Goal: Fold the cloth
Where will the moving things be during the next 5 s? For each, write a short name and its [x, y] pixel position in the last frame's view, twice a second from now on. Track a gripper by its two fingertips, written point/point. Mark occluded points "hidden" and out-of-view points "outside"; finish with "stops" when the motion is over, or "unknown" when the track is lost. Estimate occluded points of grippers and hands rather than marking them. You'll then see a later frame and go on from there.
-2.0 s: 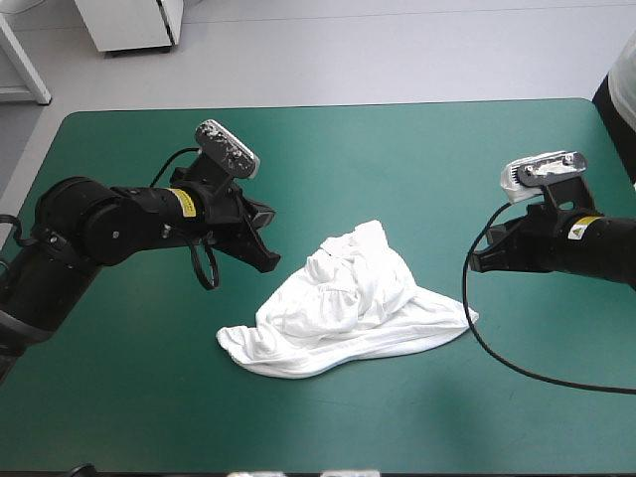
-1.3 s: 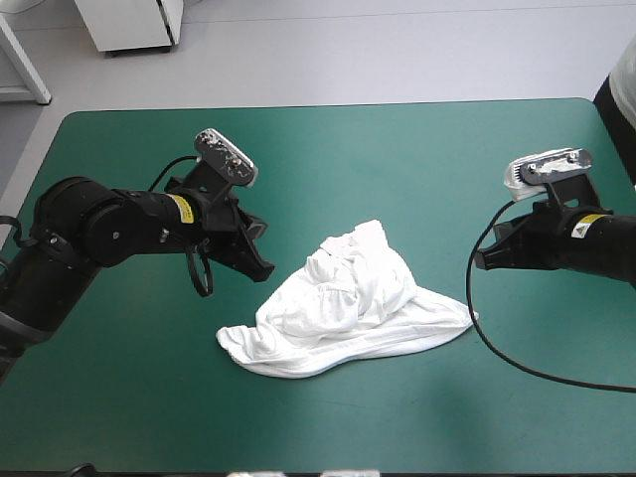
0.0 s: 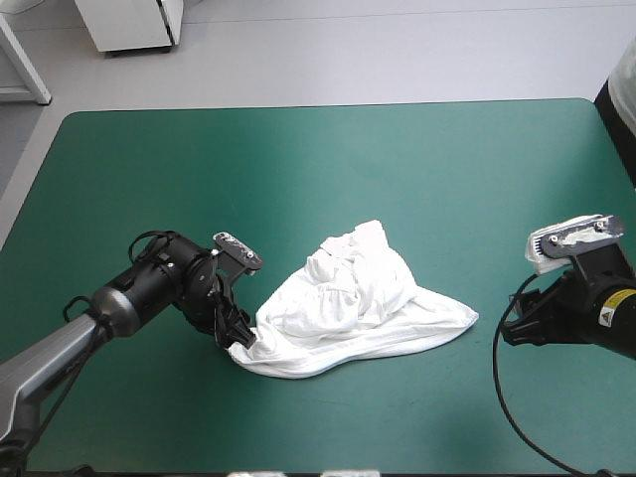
white T-shirt: [344, 310] [344, 310] [344, 310] [345, 309] [346, 309] [343, 291] [331, 264] [328, 241] [310, 215] [314, 213] [338, 187]
left gripper: [241, 316]/[241, 346] [248, 330]/[243, 357] [247, 334]/[243, 355] [245, 339]/[242, 352] [243, 344]/[241, 350] [214, 291]/[214, 298] [174, 205]/[173, 213] [57, 130]/[56, 138] outside outside outside
right gripper: [513, 296]/[520, 320] [517, 286]/[525, 316] [500, 295]/[506, 317] [482, 305]/[487, 319] [464, 314]/[467, 320] [467, 287]/[470, 293] [484, 201]/[485, 209] [560, 100]/[561, 108] outside outside outside

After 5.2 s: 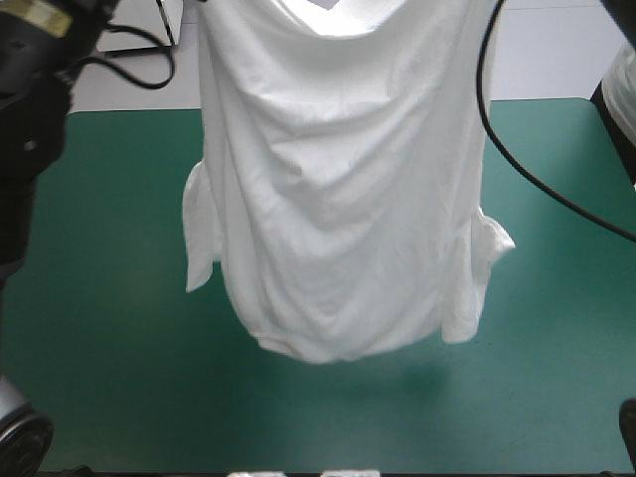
white T-shirt: [346, 169] [347, 92] [345, 88] [340, 130] [337, 184] [336, 253] [336, 292] [335, 296] stops
left gripper: outside outside outside outside [201, 225]/[198, 231] [193, 339]/[190, 344] [192, 374]/[187, 385] [198, 315]/[189, 337] [206, 257]/[193, 290] [227, 243]/[218, 271] [234, 256]/[229, 273]
right gripper: outside outside outside outside [473, 221]/[475, 228] [479, 332]/[482, 338] [480, 362]/[484, 373] [473, 295]/[481, 318] [466, 229]/[477, 263] [455, 206]/[466, 240] [446, 209]/[456, 242]

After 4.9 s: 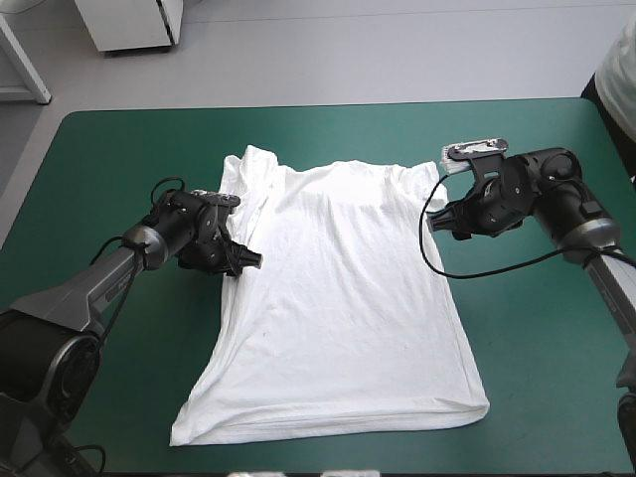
white T-shirt: [334, 300] [334, 300] [334, 300] [333, 300] [332, 298] [333, 273] [335, 217] [334, 180] [341, 137] [342, 181] [340, 237]
left gripper: [234, 252]/[227, 273] [237, 268]/[236, 273] [237, 268]/[236, 273] [236, 263]/[234, 268] [225, 237]/[223, 243] [201, 191]/[199, 197] [177, 135]/[176, 142] [197, 89]/[195, 95] [224, 70]/[222, 76] [230, 177]/[228, 183] [218, 278]/[216, 284]
right gripper: [449, 206]/[460, 238] [433, 221]/[441, 251] [419, 219]/[422, 246] [411, 243]/[413, 249] [423, 226]/[425, 232] [448, 173]/[449, 179] [466, 104]/[467, 111] [453, 65]/[454, 72] [444, 64]/[445, 71] [449, 155]/[451, 161] [464, 266]/[467, 272]

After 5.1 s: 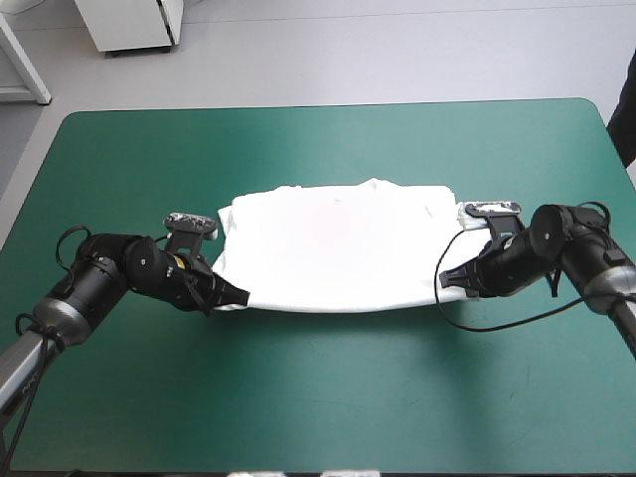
white T-shirt: [340, 249] [342, 260] [344, 271] [345, 278] stops
left gripper: [216, 300]/[214, 306] [210, 281]/[203, 296] [204, 262]/[193, 286] [201, 254]/[190, 280] [206, 263]/[197, 282] [211, 272]/[205, 285] [223, 281]/[220, 288] [249, 289]/[246, 294] [246, 269]/[242, 276] [242, 249]/[237, 257] [238, 236]/[232, 246]
right gripper: [467, 290]/[470, 296] [467, 278]/[473, 295] [466, 265]/[477, 293] [467, 257]/[479, 292] [468, 257]/[481, 293] [469, 257]/[482, 293] [471, 256]/[484, 293] [472, 256]/[485, 293] [477, 251]/[486, 281] [481, 247]/[488, 269] [477, 243]/[481, 259]

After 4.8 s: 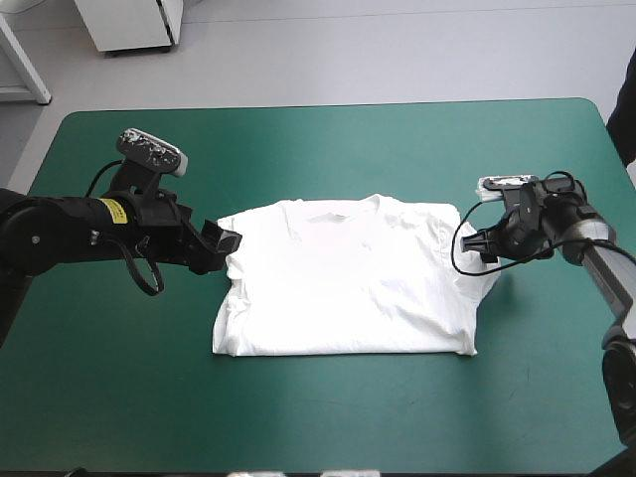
left gripper: [240, 236]/[235, 245] [235, 236]/[229, 247] [230, 236]/[223, 248] [224, 236]/[217, 249] [208, 245]/[201, 260] [201, 271]/[192, 290] [221, 301]/[209, 328] [233, 322]/[222, 348] [235, 331]/[229, 344] stops
right gripper: [484, 243]/[489, 261] [464, 242]/[468, 255] [444, 240]/[447, 249] [414, 249]/[417, 255] [396, 244]/[402, 258] [429, 228]/[440, 257] [481, 258]/[495, 293] [500, 286]/[515, 324] [477, 311]/[490, 347] [457, 323]/[467, 356] [442, 322]/[448, 348]

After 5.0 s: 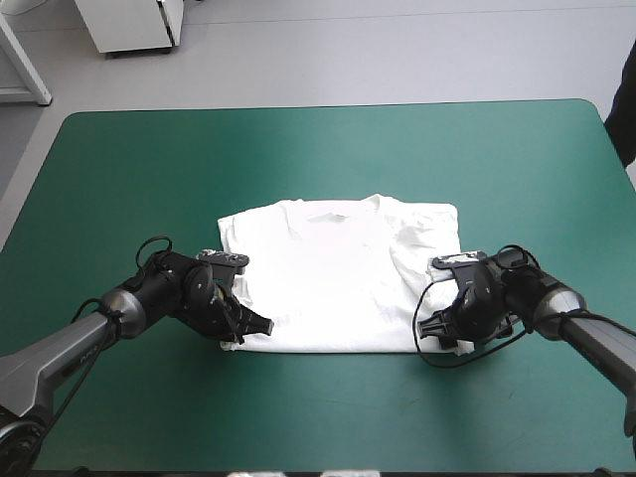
white T-shirt: [344, 277] [344, 278] [340, 283] [332, 277] [330, 252] [332, 247] stops
left gripper: [236, 336]/[233, 342] [234, 336]/[231, 342] [222, 336]/[219, 342] [214, 313]/[212, 319] [220, 248]/[219, 254] [236, 225]/[235, 230] [240, 215]/[234, 232] [229, 222]/[221, 248] [258, 232]/[253, 248] [291, 239]/[288, 246] [310, 244]/[307, 249]
right gripper: [441, 321]/[447, 348] [448, 332]/[452, 344] [451, 342]/[454, 348] [449, 315]/[452, 321] [442, 252]/[444, 259] [426, 224]/[428, 230] [418, 214]/[421, 233] [437, 206]/[446, 232] [521, 190]/[527, 226] [559, 183]/[561, 220] [500, 190]/[498, 216]

